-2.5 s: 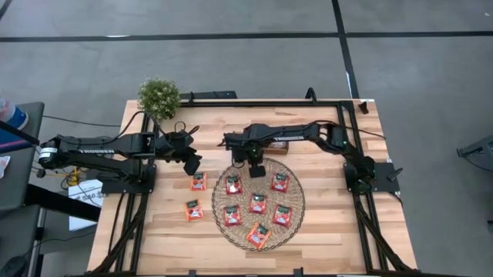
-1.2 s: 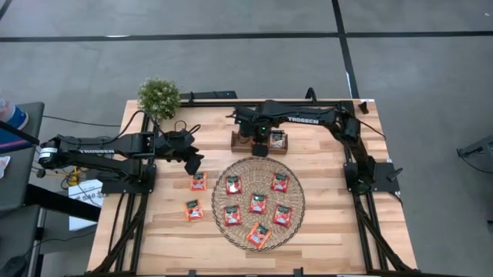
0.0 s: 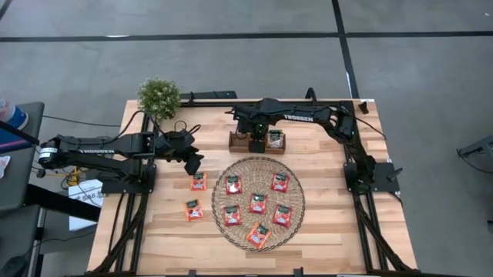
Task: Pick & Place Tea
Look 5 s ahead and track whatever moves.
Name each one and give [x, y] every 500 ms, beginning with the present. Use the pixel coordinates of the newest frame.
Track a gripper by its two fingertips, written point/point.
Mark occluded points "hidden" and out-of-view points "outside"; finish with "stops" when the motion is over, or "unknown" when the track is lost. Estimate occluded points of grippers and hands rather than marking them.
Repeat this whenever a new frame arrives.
robot's left gripper: [200, 150]/[204, 156] [200, 150]/[204, 156] [200, 150]/[204, 156] [200, 151]/[204, 156] [200, 152]/[204, 158] [200, 152]/[204, 158] [212, 166]/[214, 172] [238, 185]/[239, 192] [232, 193]/[235, 201] [214, 191]/[217, 200] [192, 199]/[192, 208]
robot's right gripper: [256, 137]/[256, 137] [258, 137]/[258, 135] [258, 138]/[259, 135] [259, 135]/[259, 131] [273, 163]/[272, 159] [288, 189]/[287, 185] [301, 194]/[300, 190] [304, 192]/[304, 189] [299, 202]/[298, 199] [281, 231]/[281, 230] [260, 227]/[260, 227]

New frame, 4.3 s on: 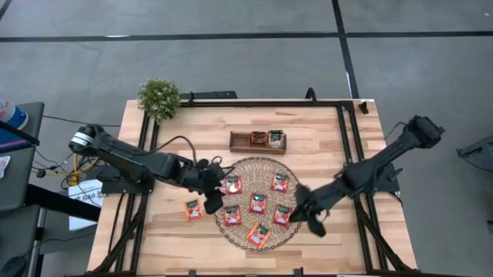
robot's left gripper: [223, 186]/[225, 195] [200, 198]/[201, 207] [187, 199]/[187, 208] [187, 197]/[187, 207] [189, 192]/[189, 202] [185, 189]/[183, 198] stops
robot's right gripper: [289, 221]/[289, 220] [264, 231]/[264, 231] [263, 231]/[265, 229] [263, 226]/[264, 223] [261, 224]/[265, 217] [263, 228]/[269, 219] [261, 228]/[267, 220] [260, 229]/[266, 222] [260, 241]/[265, 234] [258, 239]/[263, 233] [259, 234]/[262, 229]

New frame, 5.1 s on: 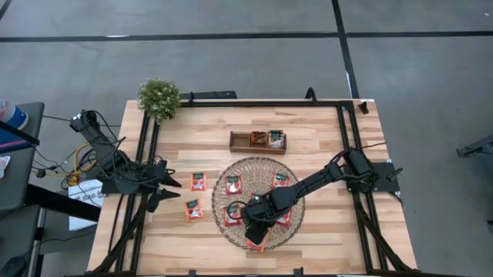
robot's right gripper: [259, 232]/[263, 228] [261, 231]/[264, 227] [259, 234]/[262, 229] [259, 231]/[263, 226] [261, 232]/[264, 228] [260, 228]/[263, 225] [263, 226]/[263, 226] [265, 224]/[265, 224] [262, 223]/[262, 223] [263, 223]/[263, 223] [263, 228]/[266, 225]

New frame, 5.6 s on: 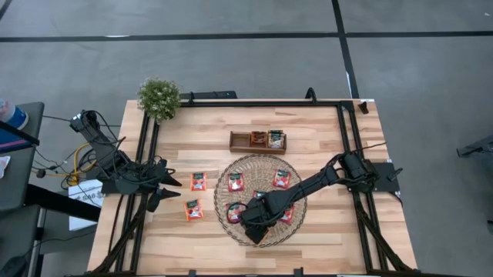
orange tea bag: hidden [259, 234] hidden hidden hidden hidden [257, 138] stops
robot's left gripper: [182, 187]/[181, 195] [183, 186]/[181, 194] [183, 186]/[181, 194] [183, 186]/[181, 194] [183, 185]/[182, 193] [184, 179]/[184, 188] [185, 170]/[186, 178] stops
robot's right gripper: [263, 229]/[268, 223] [266, 227]/[269, 224] [268, 225]/[268, 225] [268, 224]/[268, 224] [263, 193]/[263, 193] [260, 143]/[260, 143] [264, 128]/[264, 128] [263, 133]/[263, 133] [261, 136]/[261, 136] [259, 134]/[259, 134] [257, 134]/[257, 134]

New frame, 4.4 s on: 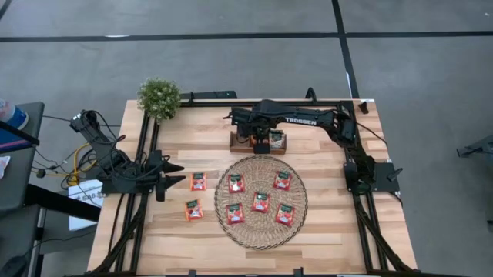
robot's left gripper: [185, 169]/[186, 177] [185, 169]/[186, 177] [185, 169]/[186, 177] [185, 169]/[186, 177] [185, 170]/[186, 178] [186, 172]/[186, 180] [188, 163]/[189, 170] [208, 167]/[210, 174] [203, 168]/[207, 175] [200, 165]/[203, 172] [198, 164]/[200, 174]
robot's right gripper: [259, 134]/[259, 134] [256, 134]/[256, 134] [260, 135]/[260, 135] [261, 136]/[261, 133] [269, 147]/[269, 141] [281, 145]/[281, 141] [300, 154]/[302, 151] [304, 154]/[304, 150] [314, 150]/[314, 147] stops

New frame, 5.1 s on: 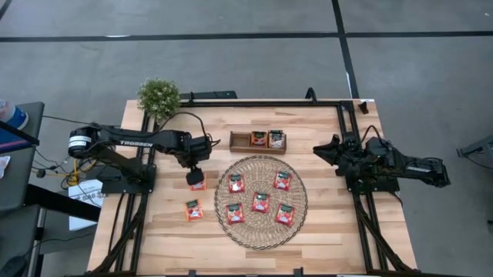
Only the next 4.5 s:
orange tea bag: [199, 182] [199, 182] [199, 179] [200, 175] [206, 172] [212, 168] [220, 165] [237, 159] [254, 145] [259, 140]
robot's left gripper: [196, 164]/[199, 175] [199, 164]/[200, 177] [198, 165]/[200, 178] [197, 168]/[198, 174] [203, 171]/[203, 171] [200, 170]/[200, 170] [217, 161]/[217, 161] [236, 153]/[236, 153] [257, 137]/[257, 137] [255, 131]/[255, 131]

